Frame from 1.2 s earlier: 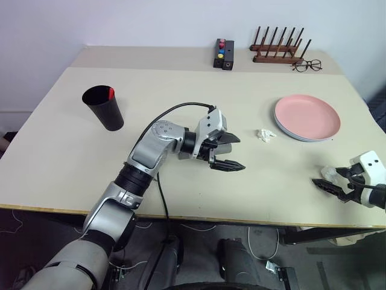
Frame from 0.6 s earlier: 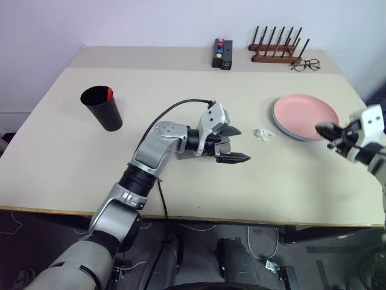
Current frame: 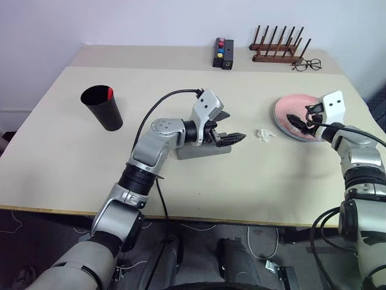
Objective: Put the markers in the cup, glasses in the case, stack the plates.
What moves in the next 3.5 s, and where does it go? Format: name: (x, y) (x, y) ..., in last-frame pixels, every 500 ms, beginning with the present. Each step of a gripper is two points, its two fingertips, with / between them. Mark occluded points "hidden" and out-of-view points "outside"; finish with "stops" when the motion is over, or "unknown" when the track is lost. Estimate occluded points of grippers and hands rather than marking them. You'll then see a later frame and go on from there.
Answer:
crumpled white paper ball: (265, 135) (261, 134) (261, 134) (260, 132) (300, 95) (309, 125) stops
left gripper: (230, 115)/(246, 135) (224, 117)/(239, 138) (219, 119)/(234, 140) (215, 121)/(231, 141) (220, 120)/(236, 140) (210, 110)/(228, 128) (162, 94)/(185, 108) (112, 134)/(137, 148)
right gripper: (286, 115)/(305, 107) (269, 121)/(290, 109) (247, 138)/(263, 127) (252, 133)/(258, 129) (293, 95)/(298, 92) (298, 108)/(305, 105) (283, 106)/(306, 89) (290, 168)/(308, 150)

